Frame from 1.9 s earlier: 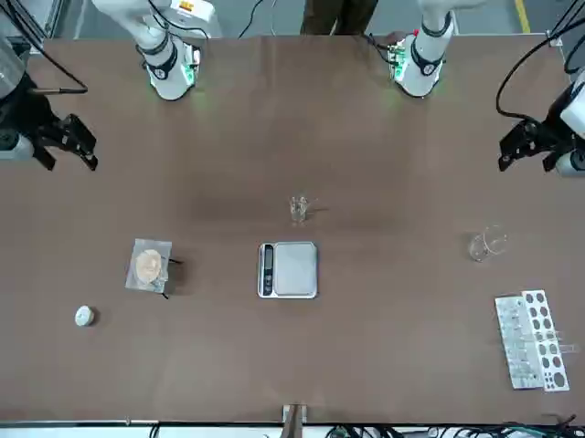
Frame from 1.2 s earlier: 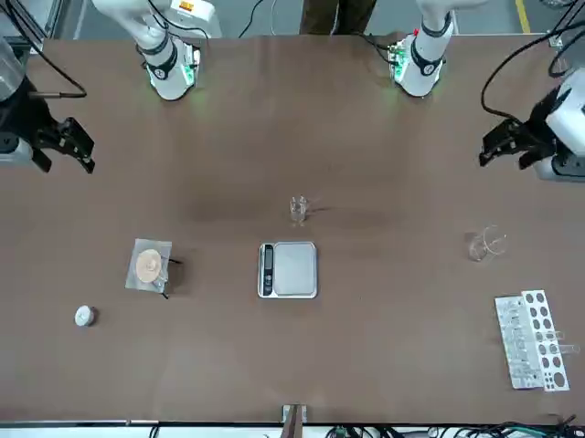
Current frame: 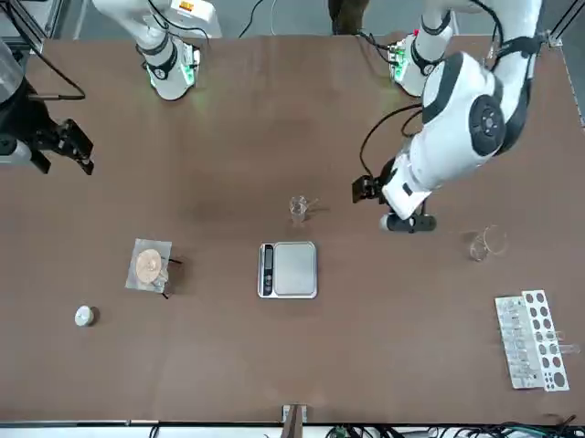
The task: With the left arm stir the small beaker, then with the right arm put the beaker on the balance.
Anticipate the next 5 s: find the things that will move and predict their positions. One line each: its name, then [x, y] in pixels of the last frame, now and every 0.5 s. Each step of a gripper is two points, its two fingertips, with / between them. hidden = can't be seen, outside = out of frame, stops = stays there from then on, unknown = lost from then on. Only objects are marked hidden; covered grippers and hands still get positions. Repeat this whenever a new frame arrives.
left gripper: [90, 174]/[47, 173] [90, 174]/[47, 173] [90, 174]/[47, 173] [90, 174]/[47, 173] [90, 175]/[46, 174] [90, 175]/[46, 174] [90, 176]/[46, 175] [92, 179]/[49, 178] [96, 180]/[53, 179] [100, 180]/[58, 179] [101, 179]/[60, 179]
right gripper: [354, 202]/[376, 203] [336, 198]/[351, 200] [330, 197]/[343, 200] [323, 196]/[334, 200] [318, 196]/[328, 201] [314, 196]/[324, 202] [310, 197]/[319, 203] [308, 198]/[317, 205] stops

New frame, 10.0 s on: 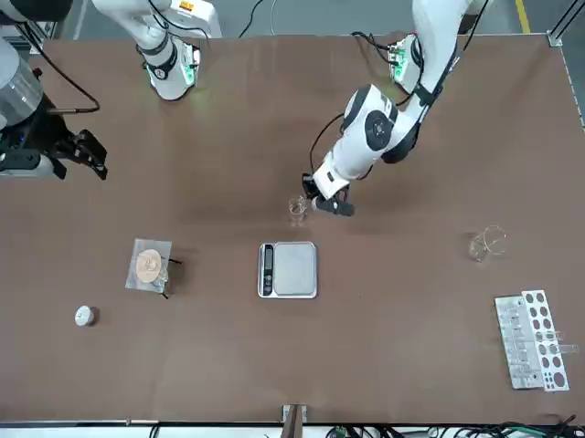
glass stirring rod: [303, 204] [303, 203] [300, 200] [299, 199] [297, 200] stops
right gripper: [306, 197]/[309, 199] [305, 195]/[308, 197] [301, 188]/[303, 190] [299, 186]/[302, 187] [295, 186]/[297, 188] [290, 189]/[292, 191] [292, 192]/[294, 193] [287, 186]/[290, 188] [291, 193]/[293, 194] [288, 190]/[291, 192] [287, 189]/[290, 191]

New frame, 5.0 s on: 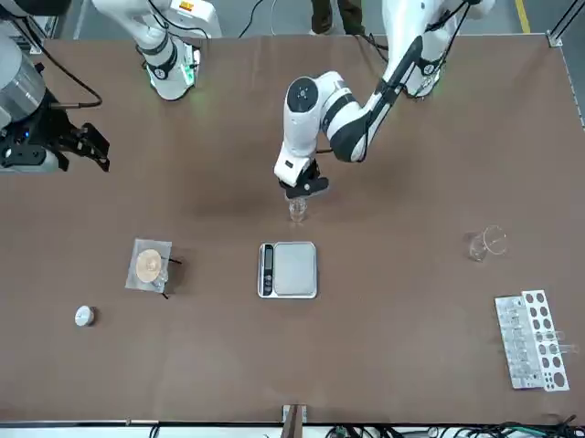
glass stirring rod: [292, 200] [293, 200] [293, 199] [293, 198] [294, 194] [294, 188] [330, 194] [389, 208] [457, 218] [508, 216] [528, 216]
left gripper: [107, 172]/[66, 171] [107, 172]/[66, 171] [107, 172]/[66, 171] [107, 172]/[66, 171] [107, 172]/[66, 171] [107, 172]/[66, 171] [108, 169]/[67, 171] [110, 165]/[68, 172] [121, 154]/[83, 175] [133, 153]/[100, 185] [143, 157]/[113, 195]
right gripper: [287, 189]/[290, 191] [288, 190]/[291, 192] [287, 189]/[289, 190] [287, 188]/[290, 190] [289, 186]/[292, 188] [290, 178]/[292, 180] [327, 185]/[330, 187] [388, 200]/[391, 203] [460, 211]/[462, 214] [512, 208]/[514, 211] [532, 209]/[534, 212]

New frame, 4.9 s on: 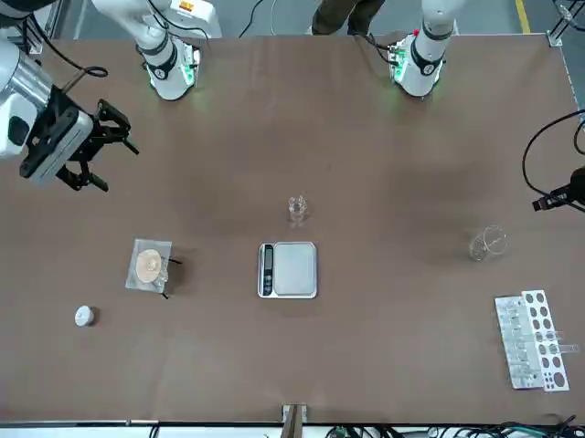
glass stirring rod: [530, 214] [520, 224] [510, 233] [503, 239] [497, 242] [494, 243] stops
left gripper: [139, 153]/[108, 191] [159, 170]/[135, 211] [194, 182]/[174, 224] [230, 191]/[216, 231] [255, 191]/[242, 229] [265, 186]/[254, 224] [270, 184]/[261, 220] [275, 181]/[267, 215] [277, 179]/[270, 212] [279, 176]/[273, 209] [287, 175]/[282, 207]
right gripper: [534, 207]/[536, 210] [527, 216]/[528, 220] [519, 226]/[521, 230] [512, 232]/[514, 236] [507, 235]/[509, 239] [510, 234]/[513, 239] [519, 231]/[521, 236] [527, 228]/[530, 234] [523, 219]/[528, 224] [508, 209]/[525, 211] [489, 201]/[529, 202]

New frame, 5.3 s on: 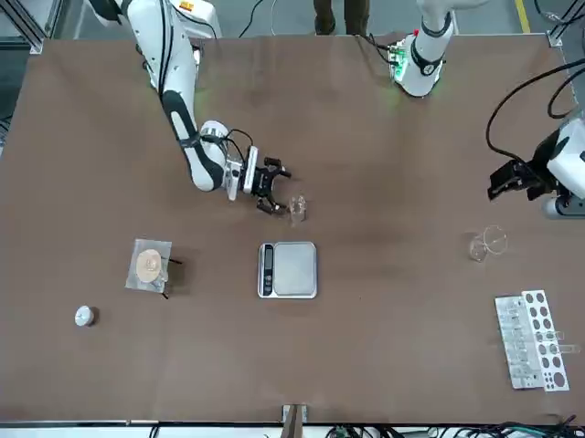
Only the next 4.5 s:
small glass beaker: [297, 209] [297, 209] [297, 209] [297, 209] [297, 209] [297, 209] [297, 208] [298, 207] [296, 214] [292, 225]
left gripper: [291, 175]/[286, 207] [291, 178]/[287, 210] [294, 183]/[290, 216] [297, 186]/[292, 219] [299, 188]/[294, 220] [303, 190]/[298, 220] [302, 195]/[300, 216] [302, 196]/[300, 217] [300, 202]/[297, 225] [296, 213]/[292, 236]
right gripper: [490, 199]/[530, 200] [490, 203]/[530, 203] [493, 208]/[534, 208] [494, 217]/[535, 217] [495, 219]/[535, 218] [497, 219]/[537, 218] [503, 220]/[543, 218] stops

